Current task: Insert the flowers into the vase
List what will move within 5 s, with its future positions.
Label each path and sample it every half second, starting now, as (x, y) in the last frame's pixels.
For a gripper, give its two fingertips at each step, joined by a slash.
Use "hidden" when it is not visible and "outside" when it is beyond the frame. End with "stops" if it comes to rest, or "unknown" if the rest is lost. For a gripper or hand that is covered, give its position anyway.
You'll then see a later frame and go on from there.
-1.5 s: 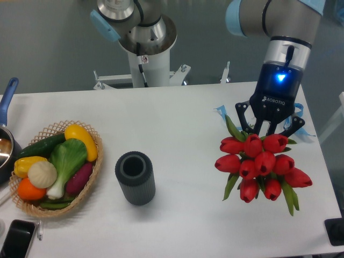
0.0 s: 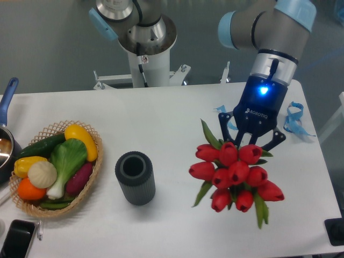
red tulip bouquet: (236, 172) (192, 132) (160, 99) (129, 103) (117, 115) (123, 133) (127, 145) (130, 153) (131, 158) (130, 158) (125, 159)
gripper: (238, 173)/(229, 169) (195, 153)/(187, 147) (163, 125)/(156, 118) (126, 132)/(121, 125) (120, 139)/(116, 133) (123, 152)/(118, 145) (126, 161)/(122, 154) (130, 167)/(125, 160) (131, 170)/(127, 163) (134, 172)/(125, 160) (142, 175)/(126, 152)

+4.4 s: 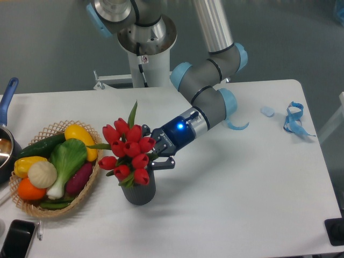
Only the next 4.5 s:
red tulip bouquet: (131, 158) (126, 159) (123, 159) (120, 156) stops
gripper: (132, 170)/(126, 162) (142, 175)/(126, 153) (149, 174)/(128, 148) (165, 162)/(144, 140) (225, 138)/(196, 126) (260, 103)/(225, 94) (288, 70)/(258, 57) (309, 55)/(279, 43) stops

